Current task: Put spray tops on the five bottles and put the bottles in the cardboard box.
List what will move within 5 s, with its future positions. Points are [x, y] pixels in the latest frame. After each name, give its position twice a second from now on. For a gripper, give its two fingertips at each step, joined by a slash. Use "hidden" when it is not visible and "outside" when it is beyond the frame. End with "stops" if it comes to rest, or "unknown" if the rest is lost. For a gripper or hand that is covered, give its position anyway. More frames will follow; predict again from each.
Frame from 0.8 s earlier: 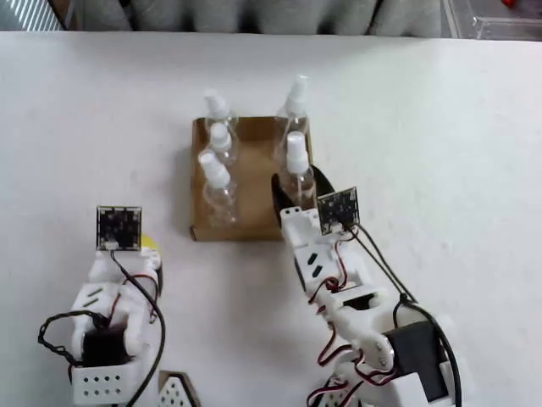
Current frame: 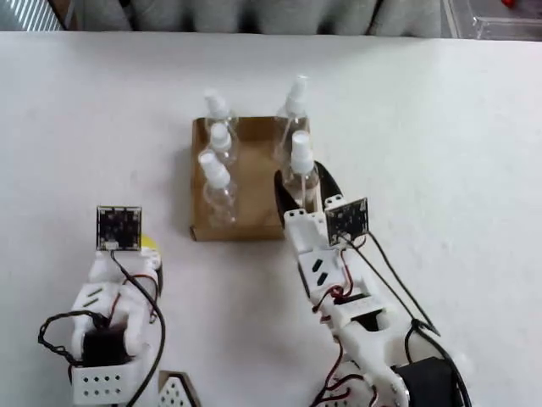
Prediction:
clear spray bottle: [301, 177] [299, 178] [298, 180] [297, 176] [294, 166] stops
right gripper: [279, 170]/[315, 160] [277, 172]/[314, 163] [276, 174]/[312, 165] [275, 170]/[311, 161] [272, 157]/[308, 149] [273, 151]/[308, 143] [275, 154]/[309, 147] [275, 154]/[312, 145] [276, 156]/[321, 147] [276, 158]/[329, 149] [277, 159]/[335, 149]

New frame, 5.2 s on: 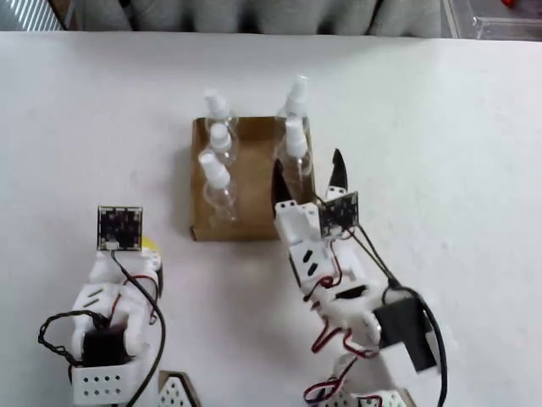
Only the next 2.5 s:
left gripper: [127, 237]/[141, 234] [129, 237]/[142, 237] [129, 237]/[142, 237] [130, 239]/[143, 238] [132, 262]/[144, 262] [133, 272]/[145, 273]
right gripper: [278, 159]/[337, 148] [327, 136]/[340, 133] [375, 178]/[392, 180] [351, 236]/[366, 237] [343, 277]/[360, 278] [343, 281]/[360, 282]

